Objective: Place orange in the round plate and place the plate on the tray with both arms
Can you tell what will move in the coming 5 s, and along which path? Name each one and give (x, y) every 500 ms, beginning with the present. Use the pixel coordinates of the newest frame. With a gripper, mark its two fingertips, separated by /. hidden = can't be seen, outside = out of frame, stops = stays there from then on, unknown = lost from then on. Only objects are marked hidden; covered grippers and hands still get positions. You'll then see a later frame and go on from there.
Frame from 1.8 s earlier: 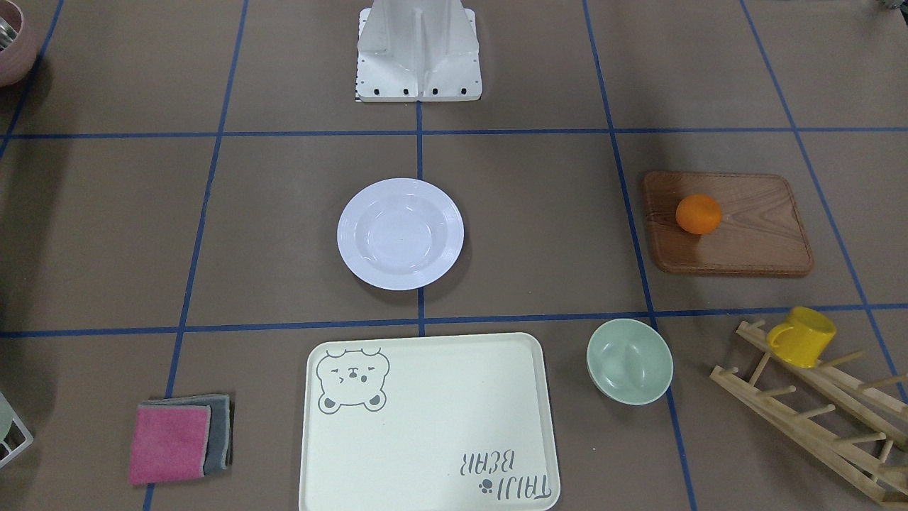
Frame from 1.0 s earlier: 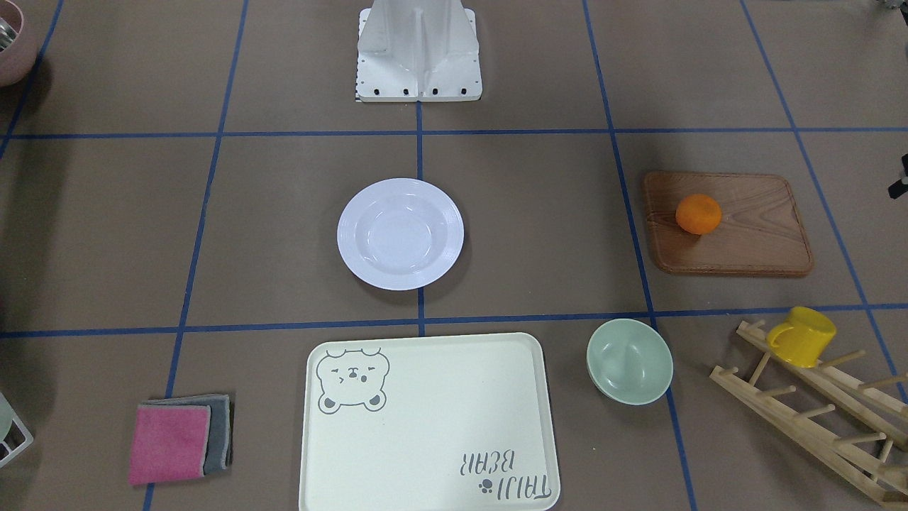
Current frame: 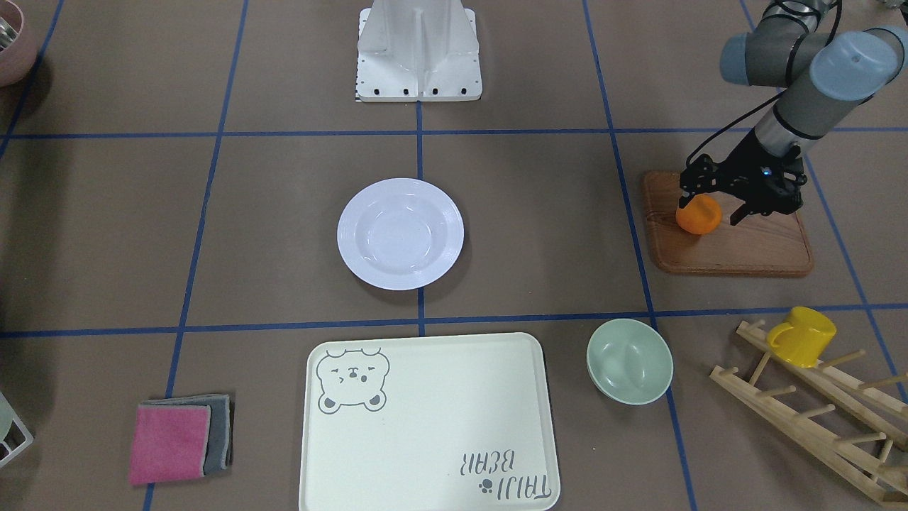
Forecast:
orange: (698, 214) (698, 214) (692, 212) (685, 210) (592, 213) (499, 217) (460, 223) (420, 229) (384, 234) stops
robot's left gripper: (730, 223)/(683, 207) (724, 217)/(678, 202) (720, 217)/(675, 203) (705, 216)/(669, 204) (643, 218)/(605, 207) (501, 216)/(460, 211) (424, 228)/(386, 224) (444, 237)/(392, 232) (643, 272)/(586, 261) (870, 277)/(809, 258) outside
robot's right gripper: outside outside outside outside outside outside outside (13, 250)/outside (127, 241)/(88, 241) (225, 214)/(201, 212) (312, 174)/(293, 176)

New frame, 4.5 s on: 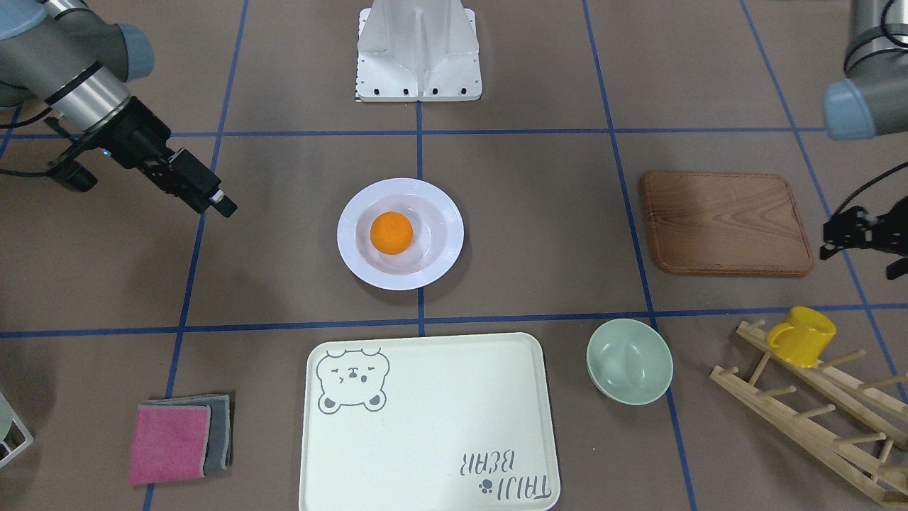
orange: (392, 233) (384, 230) (384, 230) (385, 230) (386, 230) (386, 231) (386, 232) (386, 234) (389, 237) (397, 257) (409, 291)
white round plate: (400, 233) (400, 233) (400, 233) (400, 233) (400, 233) (400, 234) (400, 235) (400, 237) (403, 240) (404, 255) (401, 278)
robot's left gripper: (883, 274)/(822, 256) outside outside stops
robot's right gripper: (232, 211)/(208, 209) (316, 173)/(297, 174) (350, 182)/(334, 181) (367, 204)/(350, 202) (376, 211)/(359, 208) (368, 211)/(358, 211) (347, 195)/(327, 196) (358, 202)/(337, 201) (372, 209)/(358, 206) (369, 208)/(366, 208) (362, 207)/(362, 207)

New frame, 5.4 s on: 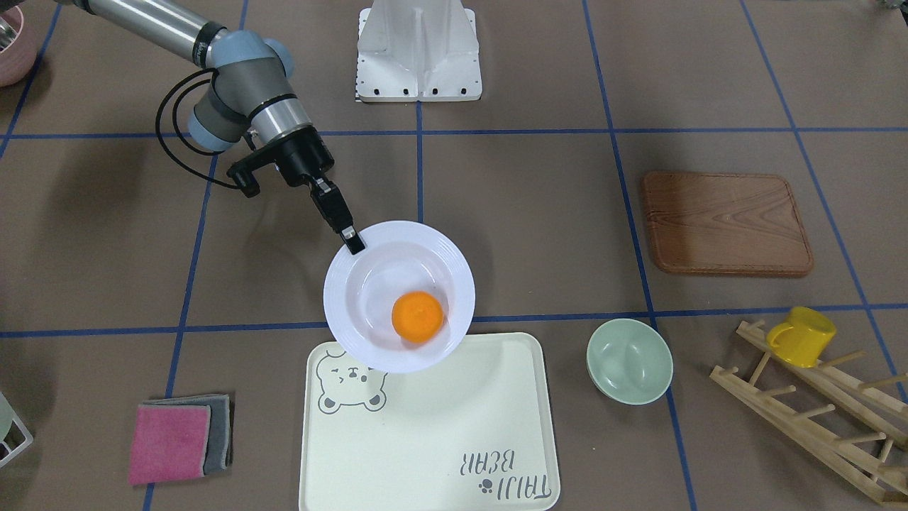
orange: (417, 317) (429, 393) (437, 443) (435, 433) stops
white round plate: (399, 297) (416, 368) (428, 418) stops
robot's right gripper: (359, 250)/(358, 250) (386, 345)/(385, 344) (405, 360)/(396, 353) (369, 323)/(328, 309) (216, 328)/(161, 316) outside outside outside stops

